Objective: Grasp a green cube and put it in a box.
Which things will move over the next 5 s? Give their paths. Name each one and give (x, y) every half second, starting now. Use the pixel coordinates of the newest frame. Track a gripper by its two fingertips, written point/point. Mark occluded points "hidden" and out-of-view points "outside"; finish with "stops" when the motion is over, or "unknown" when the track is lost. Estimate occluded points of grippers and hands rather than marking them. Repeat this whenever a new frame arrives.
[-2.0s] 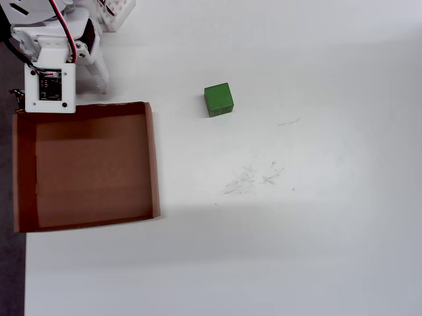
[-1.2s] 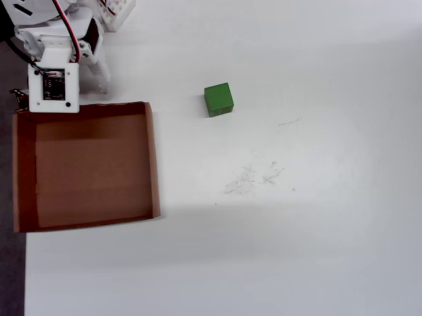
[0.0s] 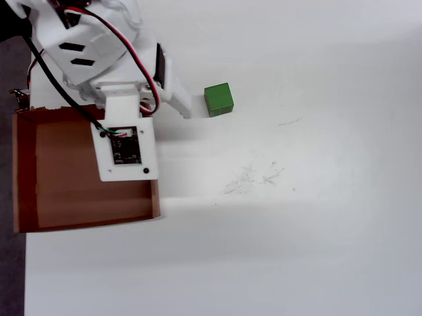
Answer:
green cube: (218, 99) (218, 99) (218, 99) (218, 99) hidden hidden (151, 122) (113, 137) (104, 145) (99, 150) (99, 151)
white robot gripper: (189, 118)/(149, 119) (236, 107)/(192, 111) (239, 103)/(197, 111) (236, 98)/(199, 107) (233, 99)/(207, 105) (223, 102)/(196, 107) (190, 115)/(159, 120) (133, 140)/(99, 143) (121, 149)/(89, 151) (116, 153)/(79, 155) (98, 133)/(56, 136)

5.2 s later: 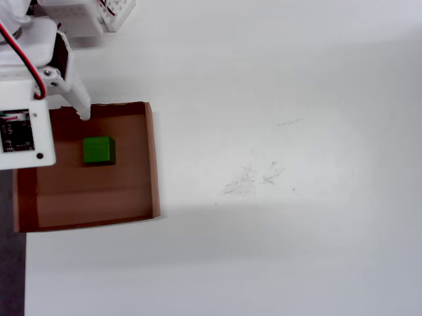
white robot gripper: (86, 119)/(44, 123) (96, 69)/(68, 80) (89, 71)/(76, 77) (89, 75)/(82, 77) (98, 84)/(92, 84) (107, 93)/(101, 91) stops

